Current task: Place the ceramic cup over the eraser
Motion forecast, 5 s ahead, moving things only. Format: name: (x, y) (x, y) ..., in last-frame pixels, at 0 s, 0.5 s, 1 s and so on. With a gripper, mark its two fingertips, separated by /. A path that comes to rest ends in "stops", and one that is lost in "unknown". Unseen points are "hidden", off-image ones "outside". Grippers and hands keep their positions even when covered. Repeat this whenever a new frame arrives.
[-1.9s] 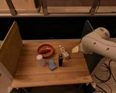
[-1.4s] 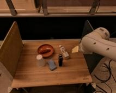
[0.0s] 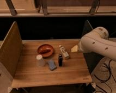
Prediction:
robot's right gripper: (72, 51)/(88, 49) (59, 51)/(72, 45) (53, 56)/(63, 47) (52, 56)/(62, 47) (46, 55)/(56, 47) (39, 61)/(47, 51) (37, 64)/(45, 54) (36, 64)/(43, 54) (34, 64)/(39, 55) (33, 66)/(39, 57) (35, 66)/(41, 57)

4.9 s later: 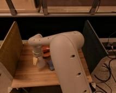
white ceramic cup: (40, 62) (40, 63) (38, 63) (43, 57) (49, 51) (54, 45) (60, 52) (62, 54) (62, 53) (62, 54) (62, 56)
robot's right gripper: (35, 65)/(41, 56) (37, 65)/(41, 59) (38, 61)/(39, 60) (34, 53)/(34, 52) (44, 44)/(44, 43) (54, 43)/(55, 42) (63, 51)/(63, 50) (64, 52)/(64, 52) (64, 50)/(65, 49) (64, 51)/(65, 51) (63, 53)/(64, 53)

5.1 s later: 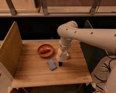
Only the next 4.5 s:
white ceramic cup: (61, 56) (61, 57) (61, 57) (61, 58) (62, 60) (62, 62) (61, 61) stops
robot's right gripper: (63, 53)/(63, 53) (62, 55)/(63, 55) (62, 55)/(62, 55) (62, 55)/(62, 54) (62, 58)/(63, 58) (62, 60)/(63, 59) (62, 59)/(62, 59) (61, 59)/(63, 58) (59, 61)/(65, 56) (57, 62)/(66, 55)

